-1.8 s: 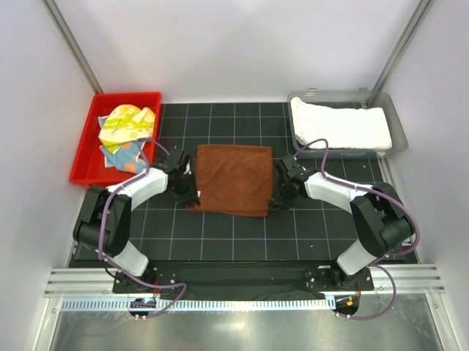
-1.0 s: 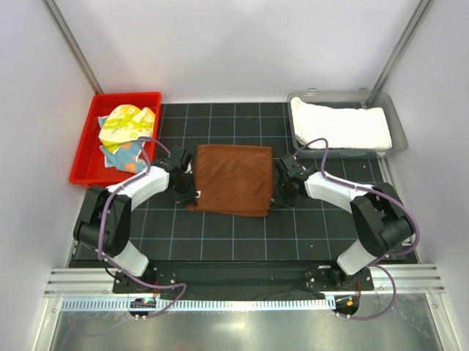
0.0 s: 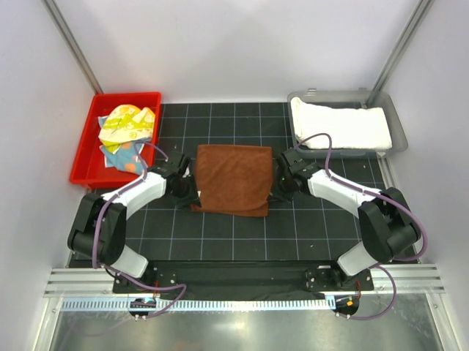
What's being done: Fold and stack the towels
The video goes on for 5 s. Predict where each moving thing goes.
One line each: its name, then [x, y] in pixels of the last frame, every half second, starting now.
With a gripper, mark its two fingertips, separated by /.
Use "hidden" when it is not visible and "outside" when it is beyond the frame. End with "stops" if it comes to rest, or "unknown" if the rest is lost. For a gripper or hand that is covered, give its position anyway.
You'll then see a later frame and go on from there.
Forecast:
robot's left gripper: [192, 208]/[200, 205] [193, 207]/[200, 205] [195, 207]/[198, 206] [195, 206]/[198, 205] [195, 191]/[195, 191] [185, 189]/[185, 189] [186, 209]/[186, 209] [184, 212]/[192, 211] [192, 141]/[202, 142] [199, 146]/[206, 149] [196, 146]/[203, 150]
robot's right gripper: [269, 199]/[269, 199] [269, 199]/[269, 199] [269, 198]/[270, 199] [269, 199]/[270, 199] [268, 197]/[268, 197] [266, 202]/[267, 202] [266, 215]/[267, 215] [267, 218]/[270, 219] [258, 168]/[267, 168] [259, 158]/[268, 155] [267, 160]/[275, 156]

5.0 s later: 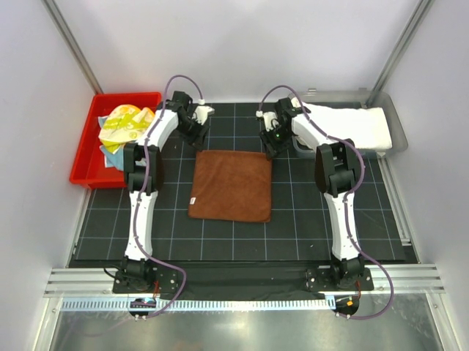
brown towel: [232, 186] [232, 186] [232, 184] [231, 178] [229, 175] [228, 176] [228, 182] [227, 186] [227, 187] stops
robot's left gripper: [196, 146]/[203, 150] [197, 149]/[202, 152] [199, 152]/[199, 152] [196, 144]/[196, 144] [193, 137]/[193, 137] [189, 143]/[189, 143] [187, 161]/[187, 161] [186, 176]/[186, 176] [186, 181]/[186, 181] [183, 185]/[183, 185] [182, 189]/[187, 191]
robot's right gripper: [267, 160]/[275, 156] [267, 159]/[272, 156] [268, 155]/[269, 155] [269, 149]/[270, 149] [270, 142]/[270, 142] [266, 153]/[267, 153] [270, 166]/[270, 166] [268, 183]/[269, 183] [268, 192]/[268, 192] [268, 193]/[268, 193] [266, 206]/[273, 204]

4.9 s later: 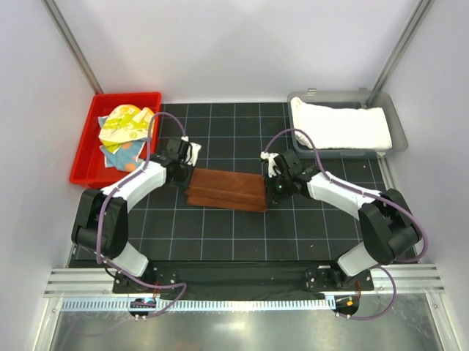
brown towel: [227, 190] [228, 190] [228, 190] [228, 190] [228, 190] [228, 190] [227, 191] [227, 191] [228, 192] [236, 186] [256, 161]
robot's left gripper: [184, 187]/[186, 188] [184, 182]/[192, 184] [194, 201]/[202, 201] [195, 170]/[204, 168] [183, 183]/[194, 181] [187, 190]/[196, 188] [185, 200]/[193, 198] [185, 200]/[193, 198] [188, 201]/[196, 198] [182, 188]/[193, 184] [182, 185]/[193, 181]
robot's right gripper: [267, 202]/[270, 201] [262, 200]/[269, 199] [261, 207]/[266, 207] [260, 190]/[265, 190] [264, 181]/[272, 181] [265, 191]/[280, 195] [259, 194]/[272, 198] [256, 193]/[266, 195] [261, 194]/[262, 194] [268, 177]/[268, 176] [282, 143]/[283, 143]

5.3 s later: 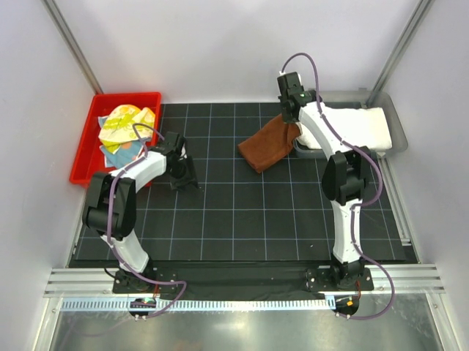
brown towel: [270, 143] [294, 125] [313, 126] [331, 127] [342, 127] stops
robot's left gripper: [187, 190]/[197, 186] [190, 188]/[201, 185] [191, 188]/[201, 185] [192, 188]/[202, 185] [193, 186]/[203, 183] [196, 183]/[206, 180] [197, 183]/[206, 180] [200, 185]/[209, 181] [181, 140]/[195, 137] [115, 138]/[128, 132] [121, 136]/[128, 134]
robot's right gripper: [293, 121]/[294, 120] [326, 115]/[327, 115] [354, 113]/[355, 113] [365, 115]/[366, 115] [359, 118]/[374, 122] [325, 119]/[333, 122] [306, 128]/[314, 130] [299, 128]/[307, 131] [298, 109]/[320, 116] [267, 138]/[289, 143] [263, 137]/[284, 141]

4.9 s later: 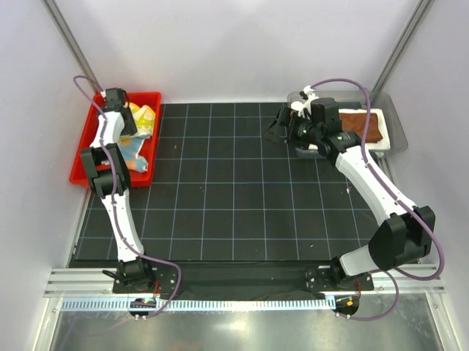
yellow patterned towel: [128, 124] [128, 123] [128, 123] [128, 123] [128, 122] [137, 112] [243, 194] [250, 220] stops
robot's left gripper: [119, 137]/[130, 134] [123, 130]/[123, 130] [107, 106]/[115, 100] [119, 142]/[124, 132] [121, 136]/[121, 136] [149, 87]/[149, 87] [213, 182]/[215, 181] [202, 200]/[214, 196] [243, 173]/[249, 175] [246, 191]/[252, 194] [247, 189]/[253, 193]
robot's right gripper: [264, 136]/[284, 140] [262, 138]/[283, 143] [263, 143]/[284, 148] [264, 142]/[284, 147] [263, 144]/[283, 148] [269, 150]/[291, 153] [285, 158]/[309, 163] [276, 193]/[292, 197] [276, 180]/[289, 184] [272, 177]/[284, 182] [270, 185]/[282, 191]

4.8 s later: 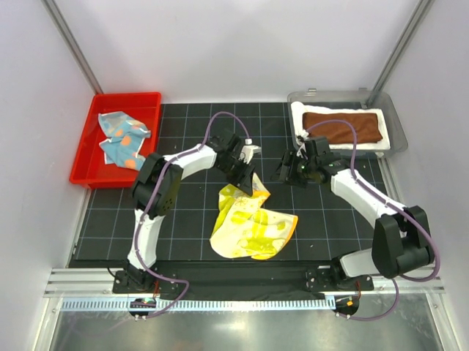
yellow patterned towel: [250, 221] [250, 221] [250, 221] [250, 222] [260, 219] [275, 212] [265, 196] [262, 191] stops
robot's left gripper: [247, 192]/[253, 195] [245, 188]/[252, 193] [240, 185]/[248, 190] [243, 178]/[251, 185] [251, 184]/[259, 190] [215, 151]/[229, 153] [213, 199]/[226, 200] [239, 226]/[252, 229] [250, 232]/[261, 234] [253, 241]/[261, 242] [249, 241]/[249, 241]
robot's right gripper: [272, 179]/[284, 183] [266, 186]/[277, 194] [264, 188]/[264, 188] [275, 198]/[275, 198] [279, 180]/[279, 180] [273, 154]/[274, 154] [239, 126]/[242, 128] [275, 158]/[292, 164] [302, 215]/[315, 223] [303, 230]/[315, 239] [305, 229]/[305, 229]

